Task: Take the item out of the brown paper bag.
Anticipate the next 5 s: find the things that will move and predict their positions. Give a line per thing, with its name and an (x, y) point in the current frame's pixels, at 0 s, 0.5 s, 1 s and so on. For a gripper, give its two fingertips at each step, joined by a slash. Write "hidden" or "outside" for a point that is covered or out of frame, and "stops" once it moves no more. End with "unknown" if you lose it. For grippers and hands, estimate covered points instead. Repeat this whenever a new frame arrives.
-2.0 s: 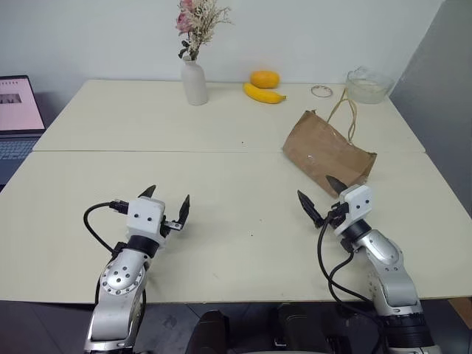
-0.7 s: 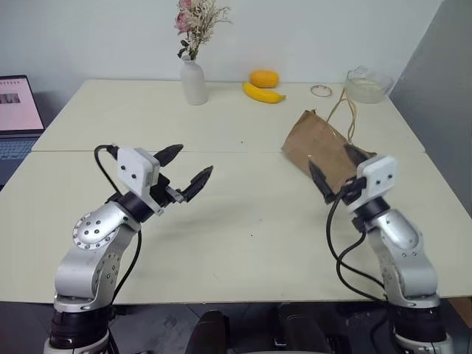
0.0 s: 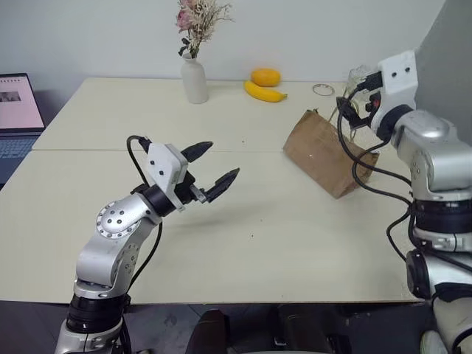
brown paper bag: (328, 153) (328, 153) (328, 153) (330, 153) (321, 143) (279, 137) (240, 138) (237, 138) (240, 148) (242, 149) (245, 151)
left gripper: (213, 142)/(240, 168) (215, 148)/(240, 174) (218, 148)/(243, 175) (216, 149)/(242, 176) (198, 167)/(225, 190) (187, 178)/(216, 199) (170, 178)/(202, 195) (158, 171)/(193, 186) (159, 168)/(194, 184) stops
right gripper: (337, 98)/(372, 92) (336, 117)/(369, 109) (333, 119)/(365, 111) (344, 102)/(350, 100) (328, 82)/(332, 79) (272, 67)/(276, 63) (229, 62)/(233, 59) (222, 74)/(225, 72) (228, 86)/(232, 83) (233, 89)/(237, 86) (241, 104)/(249, 93)

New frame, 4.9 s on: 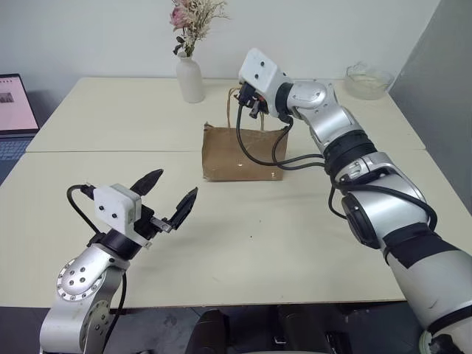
brown paper bag: (244, 150) (250, 152) (250, 153) (249, 155) (252, 159) (260, 181) (268, 202) (269, 206) (269, 206) (270, 197) (270, 186)
left gripper: (163, 170)/(198, 187) (158, 162)/(193, 181) (181, 151)/(204, 165) (204, 141)/(215, 149) (224, 135)/(226, 139) (232, 168)/(231, 182) (239, 202)/(235, 224) (261, 228)/(255, 250) (280, 236)/(273, 255) (284, 217)/(280, 230) (284, 192)/(284, 198)
right gripper: (235, 95)/(242, 89) (265, 139)/(280, 106) (267, 167)/(285, 137) (268, 196)/(290, 168) (271, 223)/(294, 195) (290, 235)/(310, 204) (310, 247)/(326, 212) (311, 262)/(322, 224) (309, 270)/(320, 231) (304, 277)/(313, 235) (298, 282)/(306, 239)

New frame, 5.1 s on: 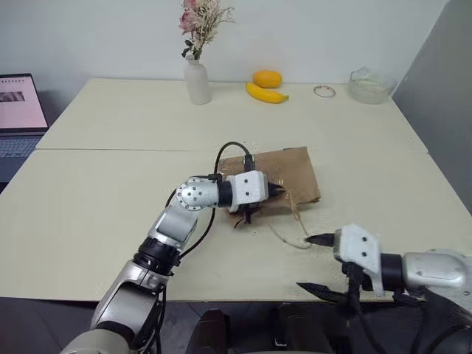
brown paper bag: (271, 184) (270, 182) (271, 176) (275, 168) (273, 171) (271, 170) (273, 174) (271, 176) (272, 180) stops
left gripper: (284, 187)/(285, 191) (284, 184)/(285, 188) (281, 171)/(283, 174) (278, 141)/(281, 144) (267, 123)/(270, 126) (267, 109)/(269, 112) (273, 114)/(275, 118) (275, 119)/(277, 122) (274, 117)/(276, 121) (274, 115)/(277, 119) (270, 114)/(272, 118)
right gripper: (296, 283)/(305, 240) (285, 252)/(289, 229) (282, 237)/(285, 233) (279, 237)/(281, 234) (275, 241)/(277, 235) (270, 241)/(274, 228) (288, 254)/(296, 216) (274, 213)/(284, 171) (264, 207)/(270, 170) (255, 201)/(257, 170) (251, 199)/(254, 169)

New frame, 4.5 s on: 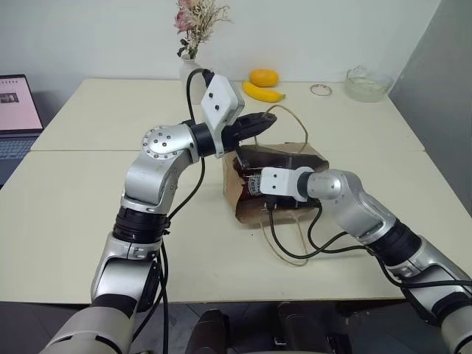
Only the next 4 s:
brown paper bag: (274, 183) (272, 180) (270, 177) (266, 172) (260, 164) (258, 162) (258, 162) (237, 151) (228, 150)
red ketchup bottle: (265, 183) (260, 181) (256, 180) (253, 176) (287, 142) (344, 133) (351, 175) stops
left gripper: (274, 115)/(277, 119) (270, 114)/(272, 118) (266, 114)/(268, 118) (260, 113)/(262, 117) (252, 116)/(254, 119) (250, 116)/(252, 120) (249, 117)/(251, 120) (226, 111)/(232, 117) (179, 125)/(199, 145)
right gripper: (255, 201)/(257, 170) (251, 199)/(254, 169) (247, 198)/(251, 168) (250, 196)/(255, 161) (284, 166)/(296, 125) (336, 148)/(350, 121) (351, 181)/(361, 159) (290, 189)/(311, 155) (284, 180)/(307, 148)

